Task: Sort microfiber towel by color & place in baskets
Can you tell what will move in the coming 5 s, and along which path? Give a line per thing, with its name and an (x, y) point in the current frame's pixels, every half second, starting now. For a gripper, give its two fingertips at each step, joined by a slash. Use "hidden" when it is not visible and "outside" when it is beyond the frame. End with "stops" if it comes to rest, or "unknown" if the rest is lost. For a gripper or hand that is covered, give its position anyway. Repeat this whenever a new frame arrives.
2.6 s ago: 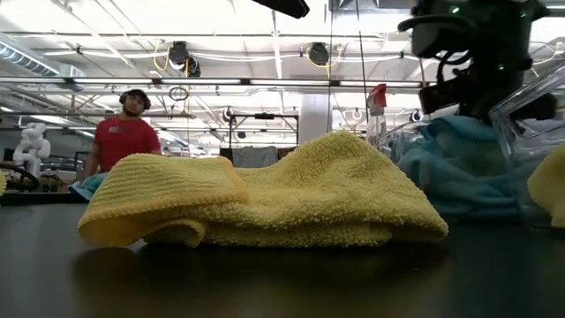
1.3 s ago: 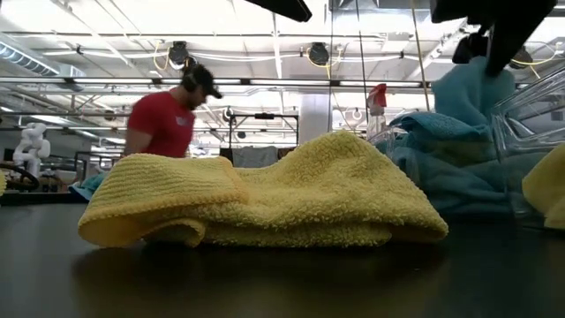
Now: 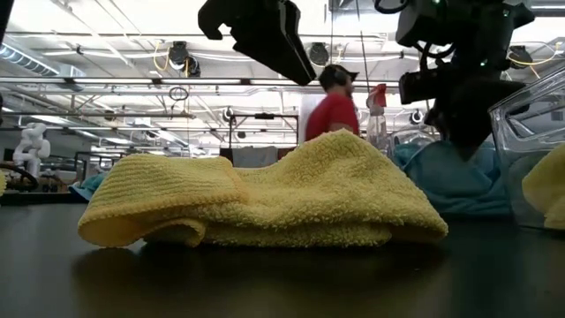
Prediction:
teal microfiber towel: (455, 164) (456, 156) (458, 148) (459, 143) stops
teal microfiber towel: (132, 184) (132, 184) (132, 184) (132, 184) (132, 184) (132, 184) (132, 184) (135, 184) (147, 166) (191, 121) (218, 125)
left gripper: (303, 85)/(314, 78) (292, 90)/(301, 83) (281, 96)/(288, 88) (261, 104)/(266, 96) (211, 135)/(214, 131) (173, 169)/(178, 165) (166, 189)/(173, 185) (174, 194)/(179, 192) (182, 137)/(186, 134) (194, 51)/(198, 47) (215, 59)/(219, 54)
right gripper: (466, 161)/(459, 155) (454, 124)/(448, 119) (442, 88)/(437, 83) (435, 56)/(430, 51) (436, 32)/(431, 27) (433, 26)/(427, 21) (427, 26)/(421, 20) (423, 22)/(417, 16) (414, 35)/(408, 28) (406, 45)/(400, 38) (405, 46)/(399, 39)

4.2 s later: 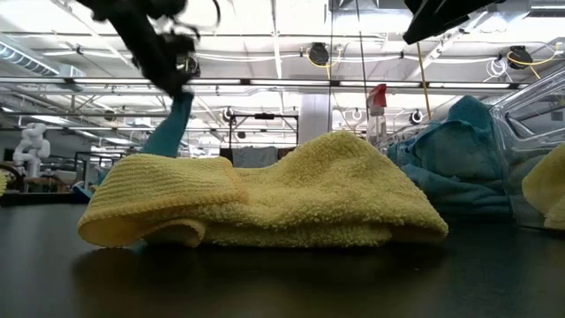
teal microfiber towel: (154, 155) (215, 99) (221, 143) (224, 172) hidden hidden (260, 165) (306, 84) (324, 53) (330, 41) (335, 33)
left gripper: (184, 99)/(188, 95) (200, 19)/(204, 15) (225, 85)/(230, 80) (212, 149)/(217, 145) (205, 188)/(214, 180) (214, 202)/(221, 197) (243, 169)/(249, 165) (299, 77)/(304, 72) (323, 38)/(328, 33) (336, 19)/(340, 14) (336, 14)/(339, 9)
right gripper: (409, 44)/(403, 37) (404, 46)/(398, 38) (405, 46)/(399, 39) (411, 47)/(405, 39) (412, 46)/(406, 38) (413, 47)/(407, 39) (410, 43)/(403, 36) (376, 12)/(370, 7) (349, 15)/(346, 4) (331, 22)/(330, 7) (331, 11)/(329, 4)

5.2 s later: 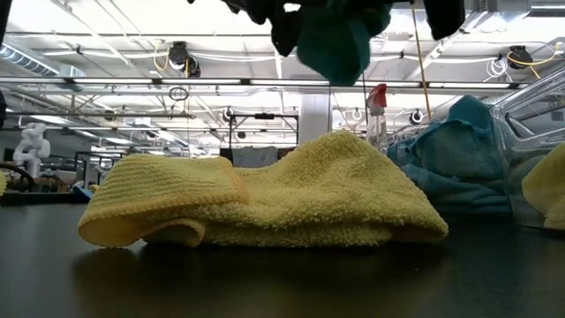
teal microfiber towel: (340, 31) (391, 60) (468, 95) (508, 117) (510, 134) (508, 134) (502, 130) stops
left gripper: (334, 18)/(334, 11) (313, 78)/(309, 51) (310, 83)/(307, 60) (303, 88)/(300, 64) (288, 99)/(286, 79) (268, 106)/(272, 100) (261, 102)/(265, 96) (257, 97)/(262, 92) stops
right gripper: (335, 9)/(334, 3) (395, 55)/(392, 47) (466, 95)/(462, 88) (515, 125)/(509, 120) (521, 155)/(514, 150) (520, 155)/(512, 150) (513, 143)/(501, 138) (494, 116)/(493, 111) (477, 93)/(484, 87) (471, 80)/(473, 77) (469, 63)/(463, 59)

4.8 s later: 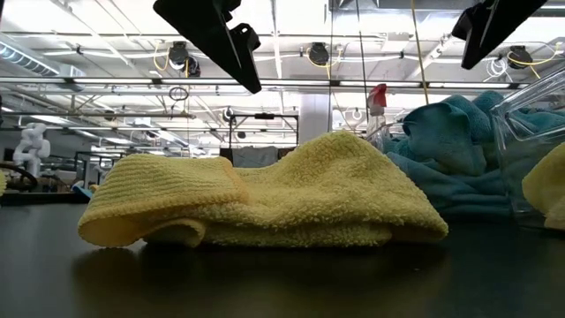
yellow microfiber towel: (265, 198) (265, 198) (265, 198) (265, 198) (265, 198) (265, 198) (265, 198) (265, 198) (265, 198) (275, 202) (300, 206)
left gripper: (254, 94)/(260, 88) (253, 94)/(260, 88) (263, 87)/(270, 81) (277, 65)/(283, 59) (293, 34)/(299, 27) (302, 34)/(310, 26) (302, 81)/(310, 73) (298, 129)/(307, 121) (290, 155)/(302, 137) (284, 204)/(298, 174) (299, 230)/(308, 211)
right gripper: (467, 70)/(462, 65) (471, 54)/(465, 49) (479, 29)/(470, 23) (478, 15)/(469, 10) (470, 8)/(463, 4) (466, 4)/(460, 0) outside outside outside outside outside

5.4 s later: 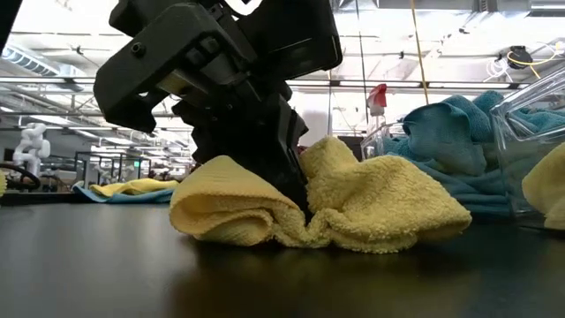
yellow microfiber towel: (320, 202) (375, 92) (397, 59) (414, 29) (420, 13) (420, 4) (417, 4) (430, 2) (441, 0) hidden hidden
left gripper: (306, 228)/(312, 219) (375, 93)/(380, 87) (397, 32)/(402, 26) (407, 3)/(412, 1) (409, 0)/(413, 0) (411, 0)/(413, 0) (411, 0)/(406, 0) (388, 0)/(382, 0) (364, 9)/(358, 7) (328, 49)/(335, 40) (294, 63)/(303, 54)

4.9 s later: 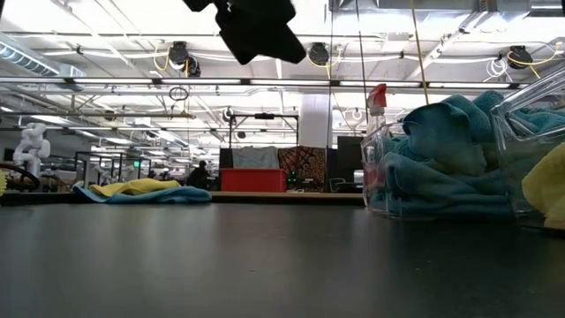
yellow microfiber towel: hidden hidden hidden hidden hidden (563, 110) (563, 134) (563, 146) (563, 148) (563, 143) (563, 129)
clear plastic basket: (540, 155) (540, 155) (540, 155) (540, 155) (540, 155) (540, 155) (540, 155) (543, 155) (547, 155) (551, 154) (553, 154)
left gripper: (297, 63)/(305, 54) (287, 68)/(297, 59) (276, 78)/(287, 69) (271, 84)/(282, 75) (271, 84)/(282, 75) (272, 84)/(282, 76) (272, 84)/(282, 76) (269, 86)/(280, 78) (198, 94)/(210, 88) (146, 99)/(158, 95) outside
right gripper: outside outside outside outside outside outside (563, 93)/(563, 84) (563, 121)/(563, 109) (563, 126)/(563, 112) (563, 124)/(563, 110) outside

